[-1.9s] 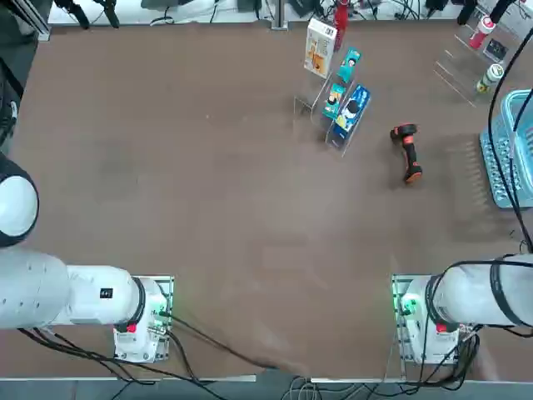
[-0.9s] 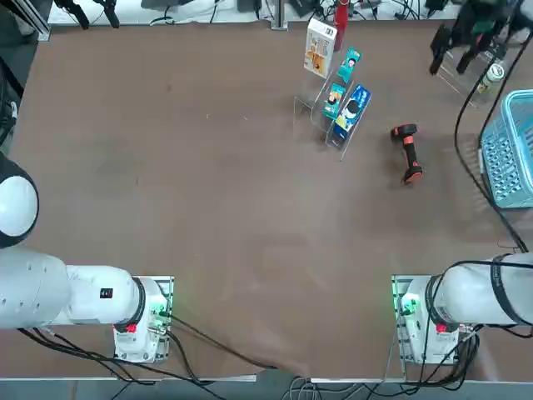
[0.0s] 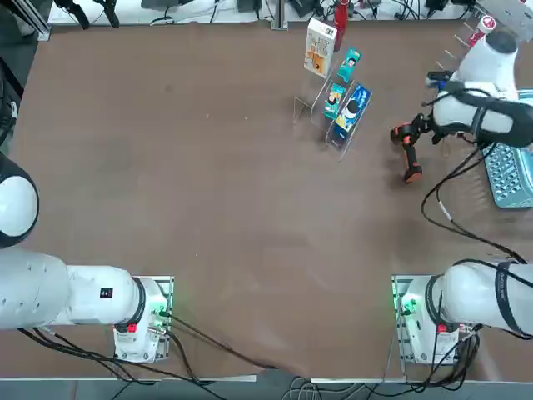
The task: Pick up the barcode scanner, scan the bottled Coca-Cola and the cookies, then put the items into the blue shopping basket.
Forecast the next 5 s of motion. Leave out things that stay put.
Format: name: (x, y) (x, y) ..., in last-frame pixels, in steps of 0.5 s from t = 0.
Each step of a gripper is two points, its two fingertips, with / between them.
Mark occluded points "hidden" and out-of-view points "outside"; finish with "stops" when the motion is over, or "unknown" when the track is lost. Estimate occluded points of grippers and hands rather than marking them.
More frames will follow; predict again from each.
black and orange barcode scanner: (408, 151) (408, 151) (408, 151) (408, 151) (409, 151) (411, 146) (415, 120) (417, 98) (405, 87) (393, 78) (384, 74)
right gripper: (410, 143)/(435, 143) (406, 148)/(431, 148) (403, 151)/(426, 152) (401, 153)/(423, 153) (402, 154)/(417, 154) (404, 149)/(416, 149) (408, 124)/(420, 124) (409, 102)/(421, 100) (398, 89)/(407, 84) (388, 78)/(395, 71) (380, 72)/(385, 65)

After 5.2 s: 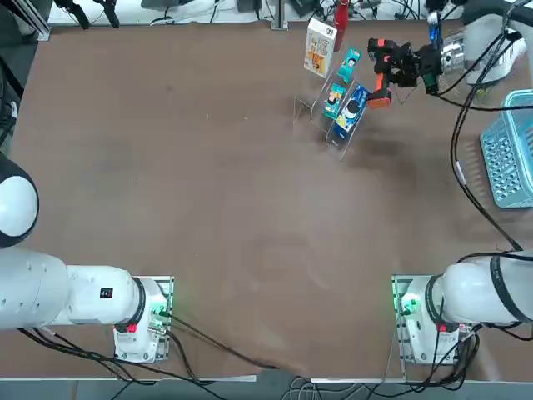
black and orange barcode scanner: (381, 72) (372, 71) (363, 76) (357, 81) (356, 79) (355, 77) (356, 73) (354, 76) (350, 89) (346, 102) (344, 100)
right gripper: (376, 70)/(381, 62) (369, 69)/(373, 61) (360, 75)/(364, 67) (355, 79)/(359, 71) (354, 77)/(358, 70) (353, 75)/(357, 68) (353, 71)/(357, 64) (352, 74)/(356, 67) (347, 88)/(352, 80) (342, 101)/(347, 93) (341, 98)/(346, 90)

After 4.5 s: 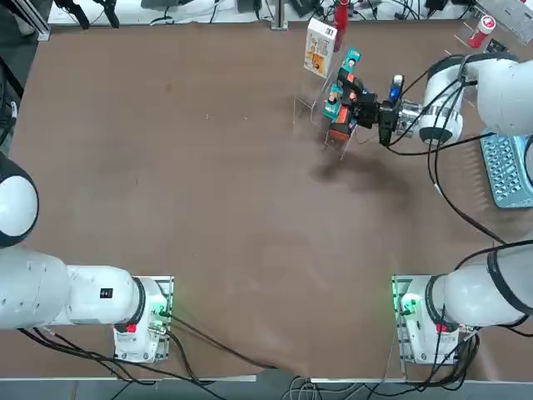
black and orange barcode scanner: (346, 102) (344, 100) (344, 97) (345, 93) (346, 90) (366, 75) (383, 88) (404, 114) (413, 133) (411, 143) (409, 150)
right gripper: (342, 101)/(347, 93) (341, 98)/(346, 90) (341, 94)/(346, 87) (342, 91)/(347, 83) (343, 88)/(348, 80) (362, 72)/(367, 65) (379, 88)/(385, 80) (398, 114)/(408, 109) (406, 134)/(418, 131) (403, 145)/(416, 143) (402, 152)/(415, 150)

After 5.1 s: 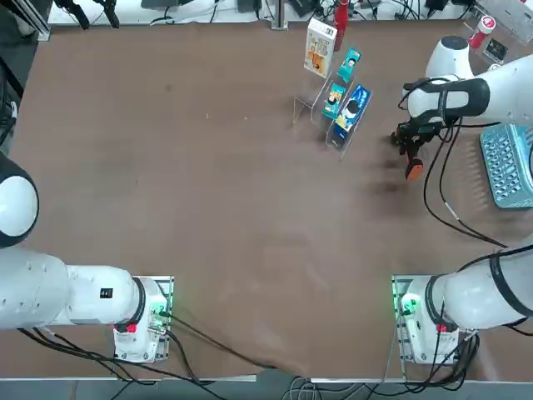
right gripper: (401, 153)/(415, 152) (404, 126)/(422, 124) (407, 99)/(429, 97) (404, 66)/(429, 64) (377, 25)/(402, 19) (350, 11)/(372, 2) (336, 7)/(356, 3) (332, 4)/(353, 3) (334, 7)/(351, 4) stops

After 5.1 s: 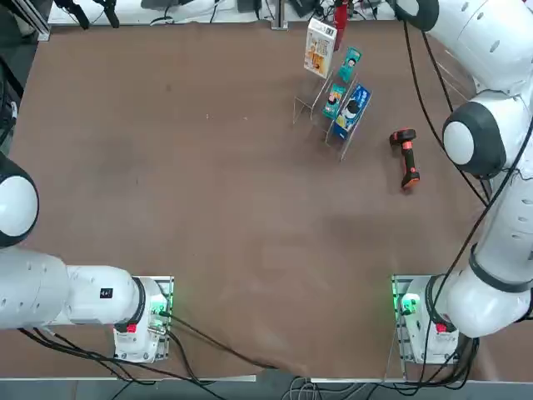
red Coca-Cola bottle: (340, 23) (366, 25) (392, 27) hidden hidden hidden hidden (531, 144) (530, 147) stops
right gripper: (337, 6)/(347, 3) (365, 5)/(375, 3) (392, 4)/(402, 2) outside outside outside outside outside outside outside outside

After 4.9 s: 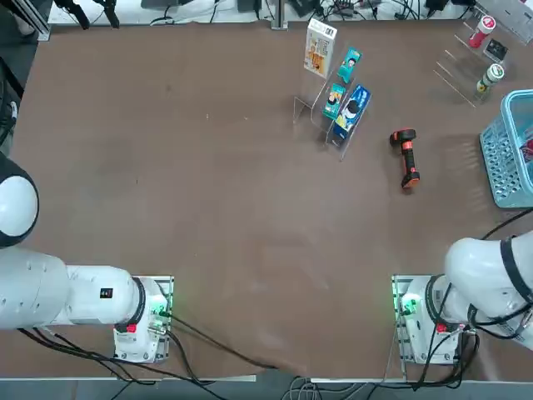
right gripper: outside outside outside outside (457, 11)/(476, 3) (433, 16)/(452, 6) (384, 26)/(402, 13) (335, 37)/(353, 20) (321, 39)/(337, 21) (318, 39)/(333, 21) (315, 38)/(328, 20)

